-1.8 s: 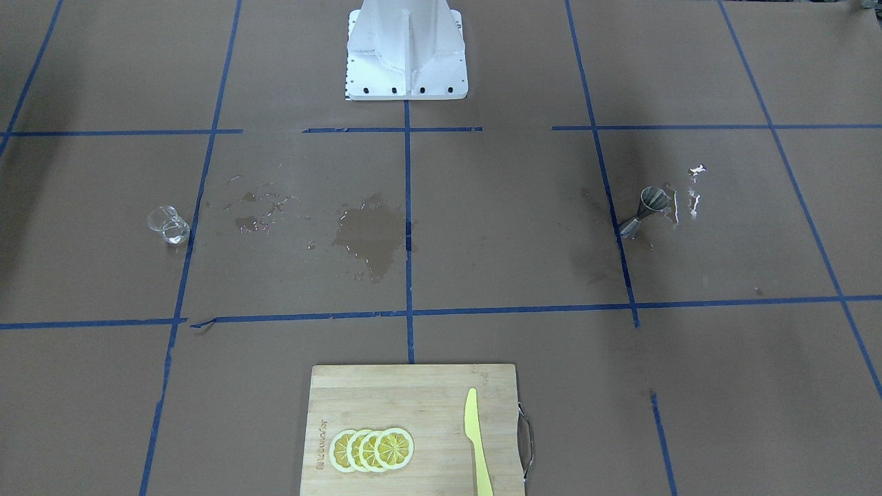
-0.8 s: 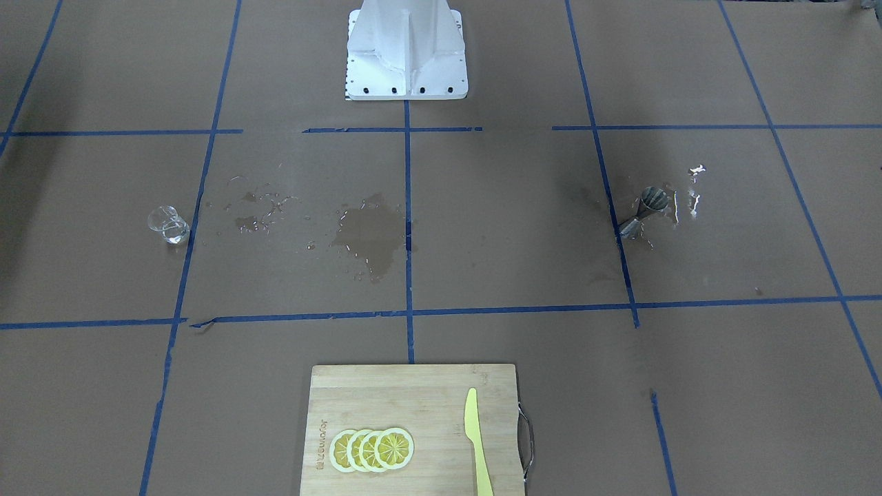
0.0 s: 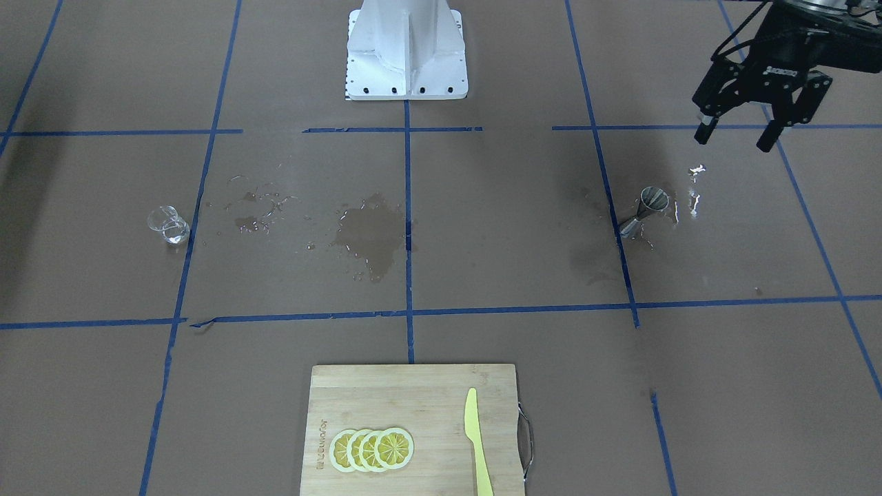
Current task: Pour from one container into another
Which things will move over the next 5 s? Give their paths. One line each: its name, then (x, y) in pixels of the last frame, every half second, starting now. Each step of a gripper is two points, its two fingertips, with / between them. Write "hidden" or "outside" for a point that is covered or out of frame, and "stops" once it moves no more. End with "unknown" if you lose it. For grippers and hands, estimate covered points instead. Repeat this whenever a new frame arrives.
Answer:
robot's left gripper: (740, 147)/(683, 143) (688, 143)/(638, 148) (668, 149)/(625, 158) (663, 178)/(621, 189) (653, 197)/(611, 209) (653, 205)/(612, 217) (663, 211)/(623, 224) (662, 216)/(624, 229) (660, 226)/(631, 236) (664, 230)/(638, 239) (651, 236)/(642, 239)

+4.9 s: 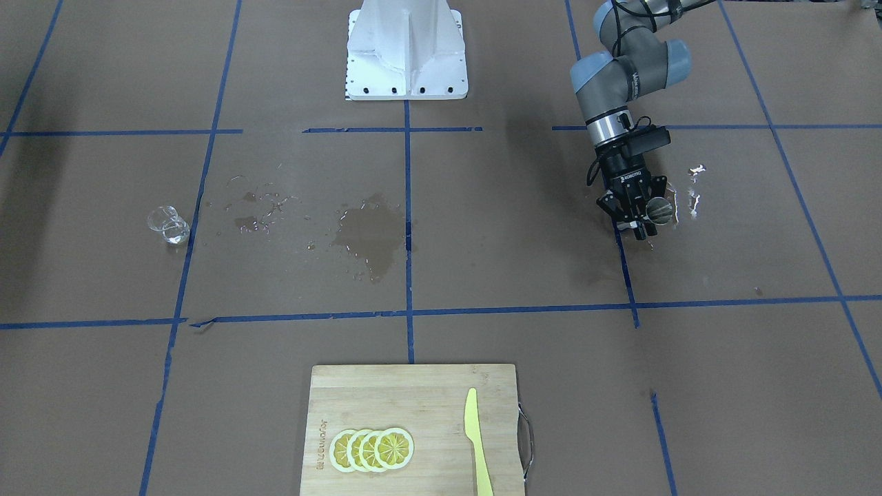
steel jigger: (649, 216) (635, 203) (616, 194) (584, 191) (550, 189) (513, 185) (505, 185) (502, 186) stops
robot's left gripper: (652, 236)/(644, 239) (641, 225)/(631, 228) (610, 216)/(599, 216) (585, 220)/(573, 218) (540, 224)/(528, 221) (508, 220)/(497, 216) (498, 218)/(486, 213) (497, 219)/(486, 214) stops
robot's right gripper: outside outside outside (28, 180)/outside (84, 176)/(29, 180) (126, 169)/(69, 170) (125, 156)/(67, 161) (149, 179)/(91, 183) (174, 194)/(120, 200) (192, 213)/(139, 218) (200, 225)/(148, 228)

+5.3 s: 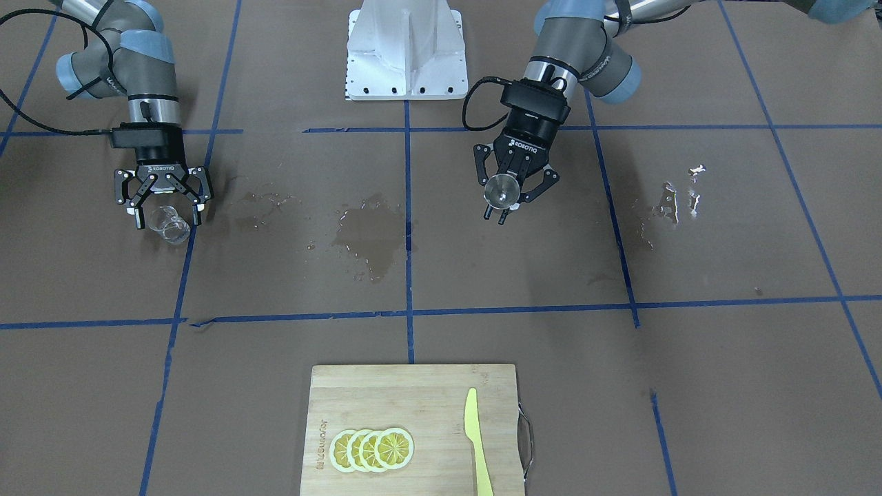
steel jigger: (502, 193) (502, 193) (503, 194) (502, 194) (500, 194) (498, 194) (460, 190) (420, 185) (399, 188) (387, 192) (377, 188)
small clear glass cup: (168, 225) (168, 225) (168, 225) (170, 223) (175, 218) (179, 214) (206, 209) (234, 205) (264, 191) (287, 177) (293, 177)
robot's left gripper: (499, 224)/(488, 220) (500, 224)/(489, 220) (500, 225)/(489, 220) (501, 225)/(489, 221) (500, 227)/(489, 222) (489, 224)/(478, 219) (451, 221)/(441, 216) (422, 210)/(414, 204) (392, 213)/(385, 206) (389, 214)/(382, 207) (375, 208)/(368, 200)
robot's right gripper: (198, 227)/(145, 230) (198, 227)/(145, 230) (197, 229)/(148, 232) (193, 232)/(154, 235) (187, 235)/(158, 236) (200, 220)/(170, 224) (213, 210)/(182, 217) (249, 213)/(218, 225) (299, 193)/(269, 207) (302, 180)/(274, 195) (306, 180)/(281, 195)

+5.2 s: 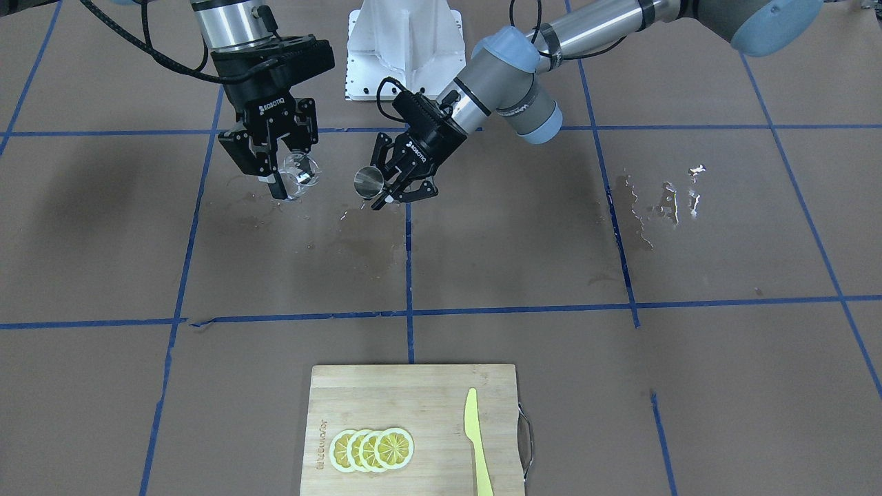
small clear glass cup: (295, 176) (307, 178) (319, 180) (324, 183) (322, 189) (329, 185) (335, 181) (339, 176) (343, 171) (345, 169) (347, 165)
robot's right gripper: (308, 180)/(284, 196) (313, 179)/(295, 193) (329, 177)/(314, 190) (332, 188)/(320, 200) (330, 193)/(322, 203) (336, 188)/(331, 196) (334, 188)/(331, 195) (337, 183)/(337, 188) (341, 177)/(345, 180) (338, 176)/(345, 177) (346, 171)/(352, 172)

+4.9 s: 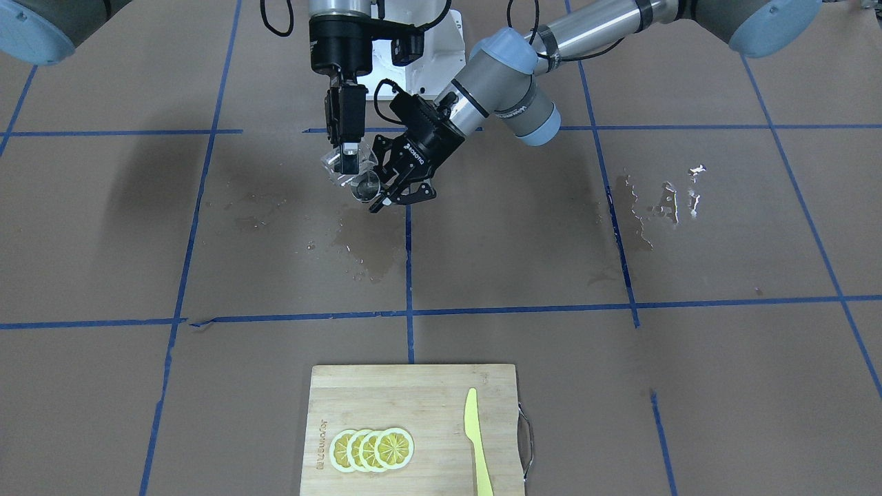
steel jigger: (372, 189) (373, 189) (374, 190) (375, 190) (408, 192) (498, 195) (588, 199) (643, 199) (668, 194) (693, 190) (679, 190)
small clear glass cup: (347, 167) (347, 160) (344, 153) (303, 142) (260, 139) (217, 150) (174, 162) (150, 175) (142, 191) (134, 207) (128, 211)
robot's left gripper: (371, 211)/(364, 203) (372, 212)/(366, 204) (373, 213)/(366, 205) (374, 214)/(367, 206) (381, 211)/(374, 203) (447, 222)/(438, 214) (564, 236)/(553, 231) (676, 233)/(664, 231) (712, 228)/(702, 228) (687, 215)/(678, 215) (674, 214)/(664, 214)
robot's right gripper: (344, 172)/(350, 173) (352, 169)/(355, 169) (347, 164)/(345, 164) (311, 153)/(291, 154) (275, 153)/(239, 157) (223, 166)/(185, 173) (197, 175)/(162, 181) (152, 187)/(119, 189) (142, 205)/(110, 205) (148, 226)/(119, 227) (138, 231)/(110, 232)

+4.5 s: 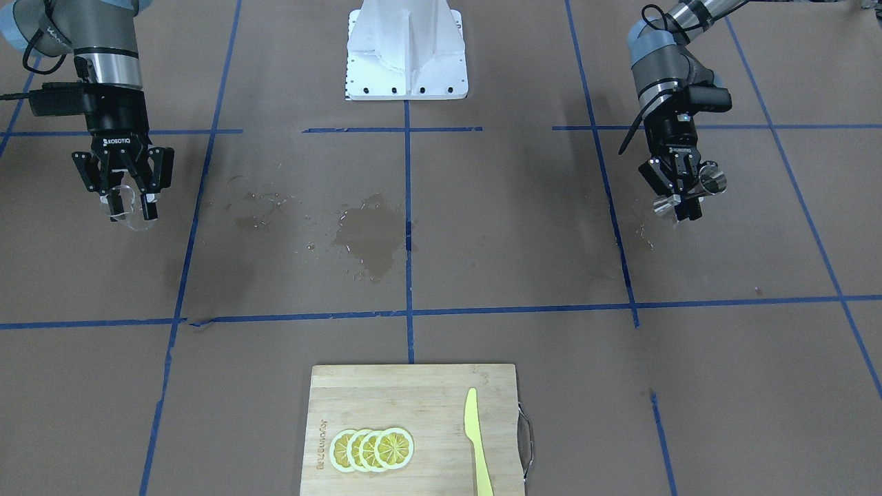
steel jigger: (693, 190) (679, 190) (665, 189) (652, 190) (646, 195) stops
small clear glass cup: (134, 207) (128, 211) (122, 215) (117, 218) (116, 218) (116, 218) (116, 218) (116, 218) (116, 218) (117, 219) (126, 218)
robot's left gripper: (688, 215)/(678, 215) (674, 214)/(665, 214) (659, 215)/(649, 215) (654, 216)/(645, 216) (655, 216)/(642, 216) (659, 215)/(634, 215) (659, 209)/(613, 208) (670, 201)/(624, 199) (672, 196)/(626, 192) (663, 182)/(619, 173) (661, 159)/(617, 145)
robot's right gripper: (148, 225)/(119, 227) (139, 231)/(110, 232) (133, 231)/(104, 232) (132, 231)/(103, 232) (131, 231)/(102, 232) (131, 231)/(102, 232) (131, 230)/(102, 231) (131, 230)/(102, 231) (131, 232)/(102, 232) (132, 232)/(103, 232) (138, 232)/(109, 232)

